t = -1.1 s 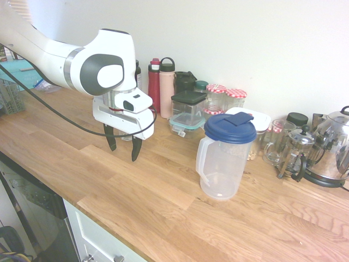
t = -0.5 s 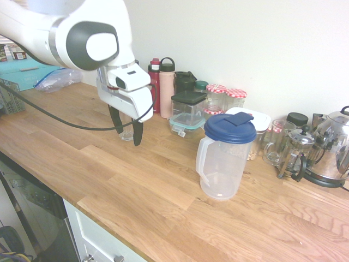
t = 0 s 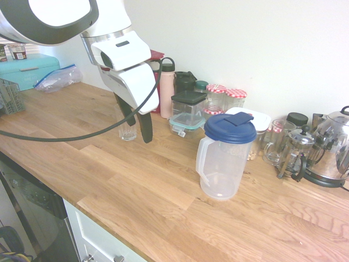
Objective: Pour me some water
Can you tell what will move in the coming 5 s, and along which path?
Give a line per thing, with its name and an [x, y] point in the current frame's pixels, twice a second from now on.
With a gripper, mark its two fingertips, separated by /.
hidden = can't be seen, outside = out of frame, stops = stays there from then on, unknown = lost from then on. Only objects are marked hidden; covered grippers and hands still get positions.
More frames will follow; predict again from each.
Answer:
clear plastic pitcher with blue lid: [225, 156] [225, 156] [225, 156] [225, 155] [225, 154] [224, 152] [185, 124] [146, 102] [137, 102] [140, 109] [144, 112]
gripper: [148, 137]/[133, 122] [181, 161]/[161, 143] [210, 160]/[187, 145] [218, 153]/[198, 142] [214, 153]/[203, 147] [209, 154]/[207, 153] [182, 124]/[179, 123] [137, 89]/[134, 89] [126, 90]/[123, 90] [139, 95]/[136, 96] [149, 94]/[147, 95]

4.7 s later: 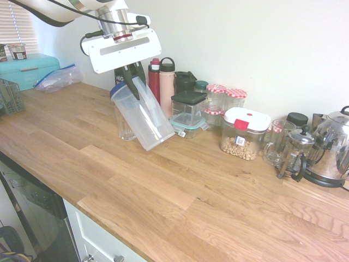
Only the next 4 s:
clear plastic pitcher with blue lid: [142, 113] [145, 111] [149, 109] [165, 106] [189, 128] [197, 134] [203, 138] [208, 142] [208, 144]
gripper: [142, 94]/[140, 95] [150, 91]/[148, 92] [148, 88]/[146, 89] [163, 82]/[161, 82] [185, 110]/[182, 110] [199, 126]/[196, 126] [197, 131]/[195, 130] [193, 139]/[190, 138] [193, 144]/[191, 143]

